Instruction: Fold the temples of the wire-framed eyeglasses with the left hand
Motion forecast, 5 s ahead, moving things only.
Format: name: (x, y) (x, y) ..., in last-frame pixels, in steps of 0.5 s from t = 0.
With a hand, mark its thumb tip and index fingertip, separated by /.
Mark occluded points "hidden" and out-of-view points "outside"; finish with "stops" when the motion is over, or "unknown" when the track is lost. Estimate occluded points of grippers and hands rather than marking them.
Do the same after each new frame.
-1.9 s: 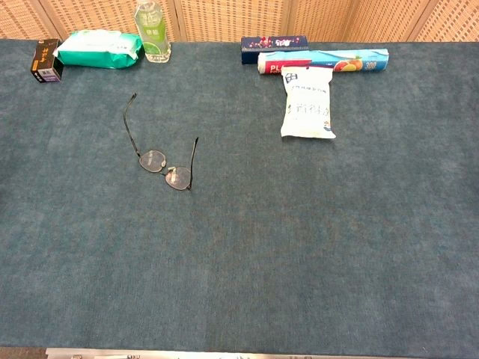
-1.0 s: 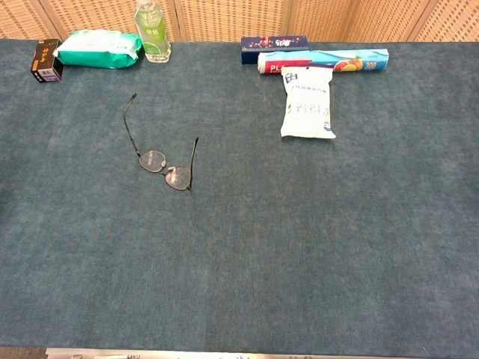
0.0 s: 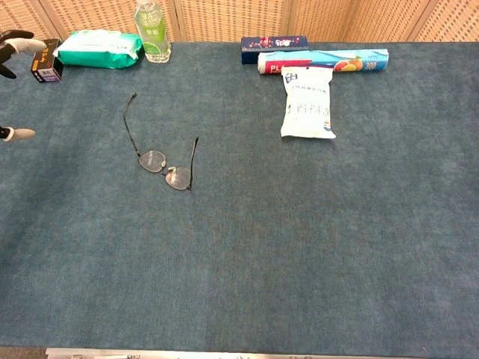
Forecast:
left robot hand: (34, 133)/(46, 46) (67, 138)/(96, 92) (64, 96)/(112, 86) (73, 82)/(123, 76) (87, 84)/(137, 81) (101, 89)/(151, 88) (107, 95)/(159, 97) (95, 104)/(148, 107) (82, 108)/(135, 112) (76, 102)/(128, 103) (82, 99)/(112, 62)

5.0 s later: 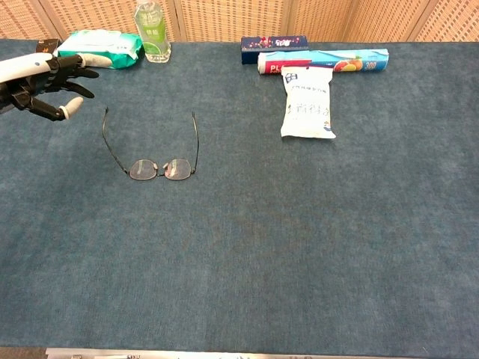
wire-framed eyeglasses: (156, 157) (156, 157) (156, 157) (156, 157) (156, 157) (156, 157) (156, 157) (156, 157) (157, 157) (159, 158) (166, 159)
left robot hand: (82, 99)/(112, 62) (61, 90)/(82, 40) (24, 93)/(39, 37) (4, 100)/(15, 37) (22, 117)/(47, 61) (56, 122)/(83, 69) (74, 120)/(101, 66) (89, 119)/(117, 66) (103, 121)/(133, 69) (117, 125)/(149, 75) (136, 132)/(167, 80)

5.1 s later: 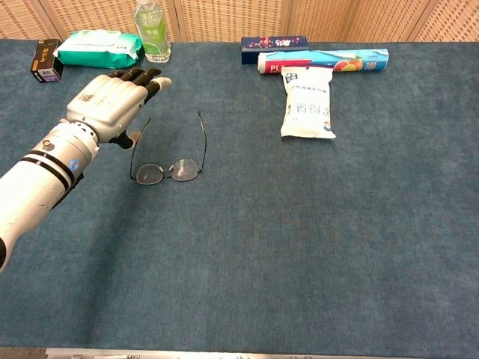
left robot hand: (140, 133)/(171, 82) (152, 142)/(180, 92) (158, 145)/(184, 95) (159, 151)/(181, 101) (160, 150)/(182, 99) (160, 139)/(181, 83) (165, 147)/(184, 93) (166, 151)/(184, 96) (155, 135)/(173, 76) (155, 114)/(176, 46) (168, 105)/(192, 30)

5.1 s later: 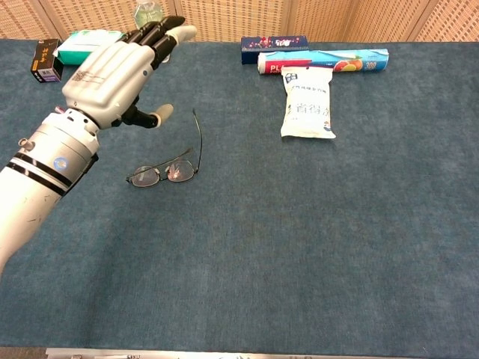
left robot hand: (172, 105)/(196, 30) (183, 118)/(207, 30) (196, 121)/(220, 36) (198, 119)/(219, 35) (195, 117)/(214, 34) (203, 118)/(224, 34) (208, 119)/(230, 35) (189, 114)/(207, 31) (170, 122)/(186, 42) (154, 133)/(168, 56) (145, 145)/(156, 71)

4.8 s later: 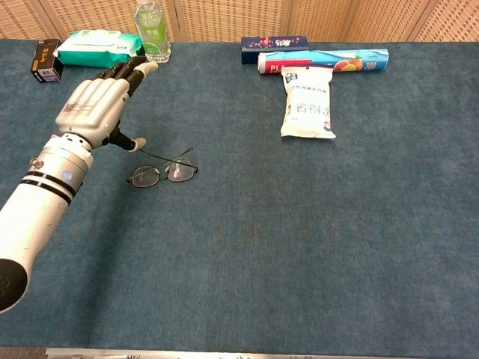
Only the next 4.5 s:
left robot hand: (145, 141)/(157, 66) (144, 151)/(154, 79) (142, 159)/(150, 91) (141, 164)/(146, 96) (141, 165)/(145, 98) (142, 164)/(147, 93) (151, 167)/(158, 98) (150, 170)/(156, 106) (122, 152)/(127, 76) (56, 128)/(56, 37)

